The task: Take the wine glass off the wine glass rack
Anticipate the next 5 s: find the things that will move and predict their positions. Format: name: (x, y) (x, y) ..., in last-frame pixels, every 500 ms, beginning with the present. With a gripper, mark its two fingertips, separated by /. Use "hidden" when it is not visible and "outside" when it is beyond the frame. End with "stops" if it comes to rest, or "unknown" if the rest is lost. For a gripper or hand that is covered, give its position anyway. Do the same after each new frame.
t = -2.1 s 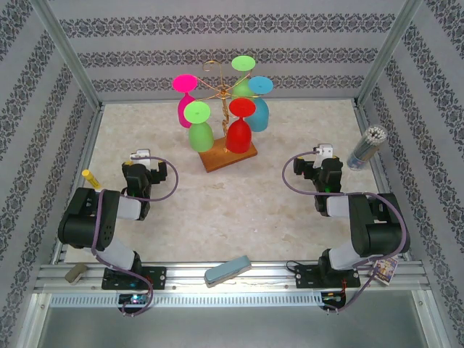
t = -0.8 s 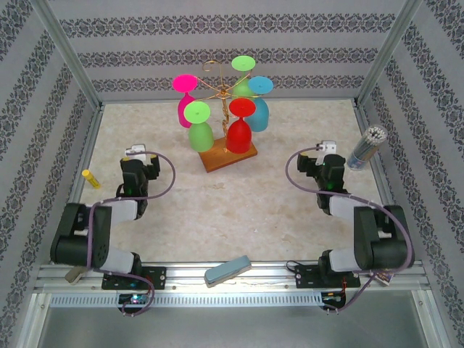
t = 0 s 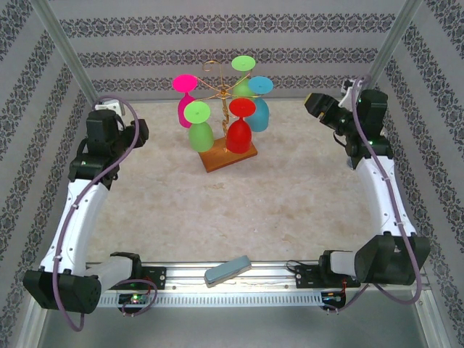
robot's left gripper: (122, 128)/(140, 124) (130, 126)/(146, 122) (139, 123)/(156, 121) (144, 121)/(160, 120) (143, 121)/(160, 119) (143, 121)/(159, 119) (146, 121)/(162, 120) (152, 122)/(168, 122) stops
robot's right gripper: (306, 99)/(316, 105) (278, 86)/(284, 93) (271, 83)/(275, 89) (269, 83)/(272, 88) (269, 83)/(272, 88) (269, 83)/(271, 86) (270, 82)/(270, 83) (269, 84)/(269, 84) (268, 83)/(268, 83) (268, 86)/(268, 86) (275, 86)/(275, 86)

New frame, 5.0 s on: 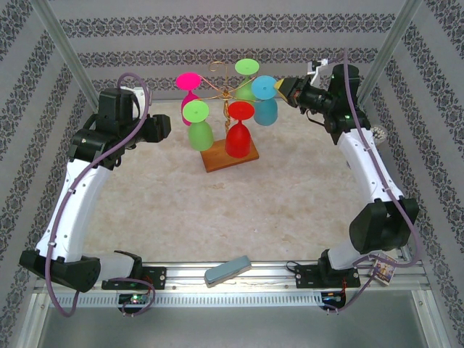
blue wine glass: (265, 104) (260, 108) (256, 107) (257, 103) (261, 98) (271, 96) (283, 112) (273, 149) (256, 183) (241, 204) (227, 200)
robot's left gripper: (150, 122)/(166, 123) (149, 123)/(165, 123) (149, 123)/(166, 124) (149, 123)/(165, 124) (149, 123)/(165, 124) (157, 125)/(173, 127) (165, 137)/(180, 140) (163, 166)/(177, 170) (166, 195)/(178, 198) (174, 200)/(187, 202) (179, 206)/(193, 206)
robot's right gripper: (275, 86)/(275, 86) (270, 93)/(270, 93) (265, 92)/(265, 92) (262, 84)/(262, 84) (267, 79)/(267, 79) (281, 75)/(281, 75) (298, 89)/(299, 89) (289, 130)/(289, 130) (260, 187)/(260, 187) (239, 203)/(239, 203) (216, 215)/(217, 214)

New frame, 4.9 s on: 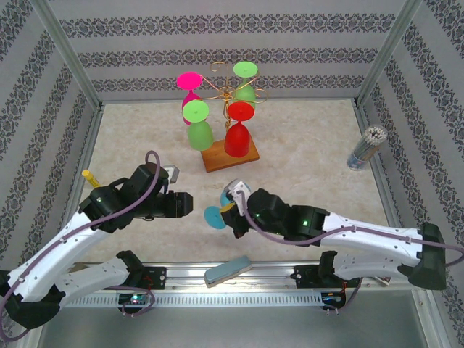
blue wine glass: (228, 202) (225, 192) (230, 190) (234, 187) (233, 186) (235, 185) (238, 185) (241, 186) (241, 188) (238, 194) (238, 192)
robot's left gripper: (178, 204)/(191, 204) (183, 213)/(197, 210) (197, 217)/(208, 210) (205, 209)/(214, 202) (208, 209)/(216, 202) (209, 206)/(214, 201) (211, 203)/(213, 201) (211, 201)/(211, 201) (212, 199)/(212, 199) stops
robot's right gripper: (221, 212)/(221, 212) (213, 212)/(213, 212) (217, 212)/(218, 212) (218, 212)/(218, 211) (217, 211)/(217, 210) (217, 210)/(217, 210) (215, 211)/(216, 210) (213, 213)/(214, 211) (211, 208)/(214, 204) (223, 189)/(229, 184) (242, 183)/(256, 176)

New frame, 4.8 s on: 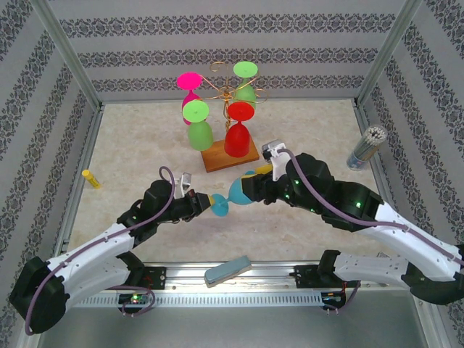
blue wine glass: (238, 194) (239, 191) (239, 191) (241, 191) (243, 191) (248, 192) (253, 193) (257, 191) stops
robot's left gripper: (214, 201)/(214, 201) (216, 198)/(216, 198) (216, 198)/(216, 198) (215, 199)/(216, 199) (212, 200)/(215, 197) (197, 196)/(203, 194) (184, 202)/(192, 201) stops
robot's right gripper: (241, 179)/(255, 172) (238, 190)/(250, 184) (240, 189)/(245, 186) (240, 189)/(240, 189) (242, 188)/(242, 188) (246, 191)/(246, 191) (248, 192)/(248, 192) (250, 191)/(250, 191) (250, 189)/(250, 189) (247, 189)/(254, 186) (248, 181)/(258, 177)

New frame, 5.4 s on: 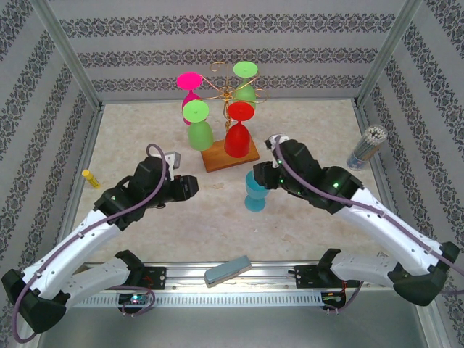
red wine glass: (239, 133) (239, 133) (239, 133) (239, 133) (239, 133) (239, 133) (239, 133) (242, 125) stops
robot's left gripper: (188, 184)/(197, 183) (196, 149)/(205, 147) (203, 128)/(213, 125) (206, 126)/(215, 123) (205, 123)/(214, 120) (204, 122)/(213, 119) stops
robot's right gripper: (257, 169)/(267, 167) (263, 133)/(274, 136) (252, 115)/(261, 120) (249, 111)/(256, 116) (249, 110)/(255, 115) (247, 109)/(253, 113) (248, 110)/(251, 112) (248, 108)/(248, 108) (247, 106)/(247, 107) stops

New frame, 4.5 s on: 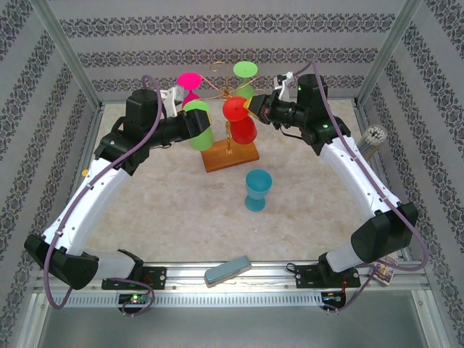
red wine glass: (241, 123) (240, 125) (240, 127) (237, 129) (234, 127) (233, 124) (233, 122) (238, 118) (244, 117) (248, 125) (253, 132)
robot's left gripper: (201, 122)/(210, 119) (201, 121)/(209, 118) (201, 122)/(209, 119) (200, 122)/(209, 119) (199, 122)/(208, 119) (198, 121)/(207, 118) (198, 121)/(206, 118) (198, 121)/(206, 118) (198, 121)/(206, 118) (197, 121)/(206, 117) (191, 130)/(200, 126)
robot's right gripper: (245, 105)/(246, 106) (245, 106)/(245, 106) (245, 110)/(246, 110) (241, 113)/(241, 113) (238, 109)/(239, 109) (236, 106)/(236, 106) (236, 104)/(236, 104) (242, 98)/(242, 98) (249, 96)/(249, 96) (259, 101)/(259, 102) (265, 111)/(265, 111)

